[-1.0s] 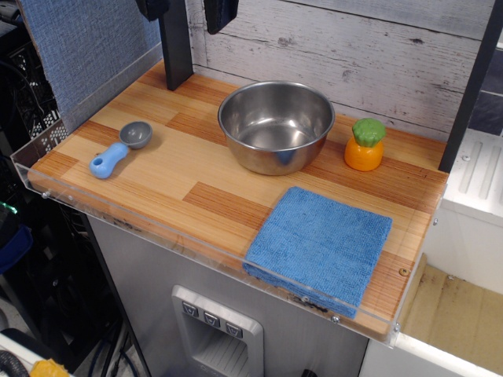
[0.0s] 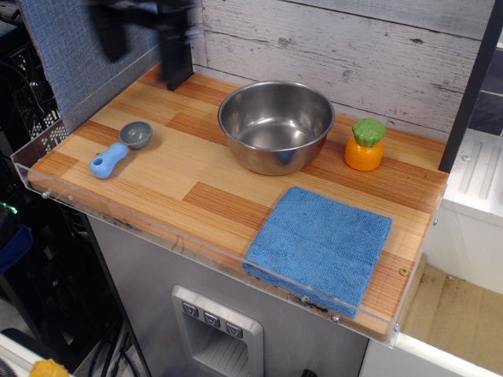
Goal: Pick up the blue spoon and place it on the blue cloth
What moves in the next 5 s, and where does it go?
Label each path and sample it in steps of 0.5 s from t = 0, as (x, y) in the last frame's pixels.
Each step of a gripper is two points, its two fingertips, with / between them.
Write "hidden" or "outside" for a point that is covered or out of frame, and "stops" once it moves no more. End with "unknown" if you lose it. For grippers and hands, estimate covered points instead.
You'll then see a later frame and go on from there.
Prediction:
blue-handled spoon with gray scoop: (121, 149) (121, 149) (121, 149) (117, 146) (108, 143) (101, 127) (123, 123) (242, 195) (331, 247) (332, 248) (338, 251)
black robot gripper: (115, 60)/(171, 80) (51, 95)/(97, 110) (61, 137)/(100, 148) (80, 154)/(116, 166) (91, 153)/(112, 162) (84, 140)/(106, 147) (104, 134)/(129, 142) (222, 210)/(249, 218) (310, 265)/(343, 276) (304, 256)/(343, 268) (277, 210)/(347, 228)

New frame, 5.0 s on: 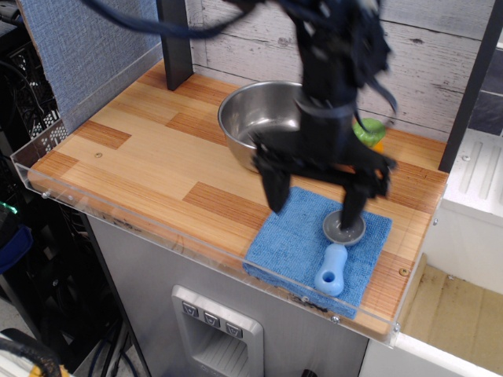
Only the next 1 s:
black robot gripper: (277, 210)/(347, 228) (237, 168)/(301, 185) (196, 126)/(255, 142)

